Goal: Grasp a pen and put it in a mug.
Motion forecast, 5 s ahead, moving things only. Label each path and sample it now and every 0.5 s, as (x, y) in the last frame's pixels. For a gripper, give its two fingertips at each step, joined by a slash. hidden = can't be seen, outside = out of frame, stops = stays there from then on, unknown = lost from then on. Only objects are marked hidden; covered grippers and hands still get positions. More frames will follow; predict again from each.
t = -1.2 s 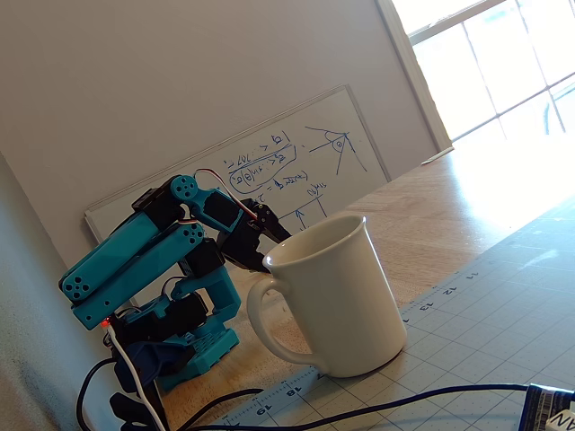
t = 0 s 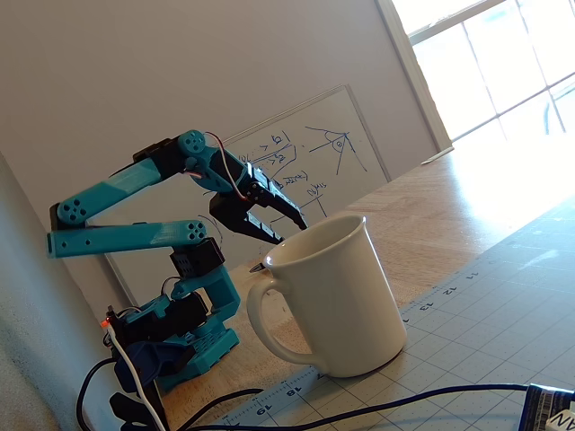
blue and black pen: (289, 254) (289, 254) (289, 254) (289, 254) (290, 254) (304, 228) (321, 196) (340, 149) (312, 96) (299, 136) (329, 210)
gripper: (291, 246)/(301, 236) (309, 216)/(324, 216) (309, 220)/(320, 230) (314, 234)/(325, 243) (314, 235)/(319, 239) (314, 235)/(316, 237) (319, 205)/(322, 206) (337, 117)/(340, 116) (300, 37)/(296, 35) (259, 47)/(252, 47) (326, 154)/(320, 154)

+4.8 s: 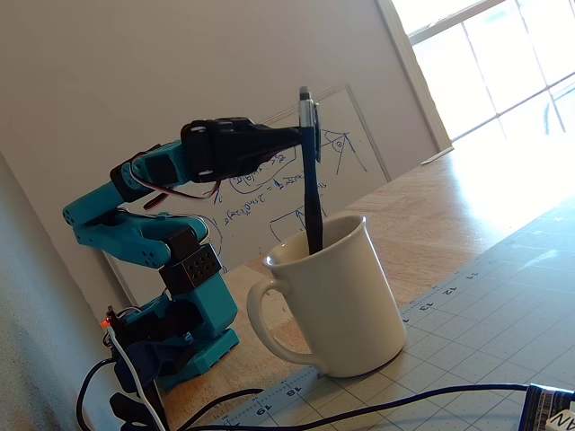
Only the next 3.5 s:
blue and black pen: (311, 184) (356, 250) (323, 287) (321, 288) (319, 288) stops
gripper: (312, 130)/(306, 130) (345, 155)/(332, 156) (368, 123)/(366, 116) (356, 130)/(356, 128) (326, 197)/(326, 196) (314, 250)/(315, 249) (303, 277)/(304, 276) (303, 277)/(304, 276)

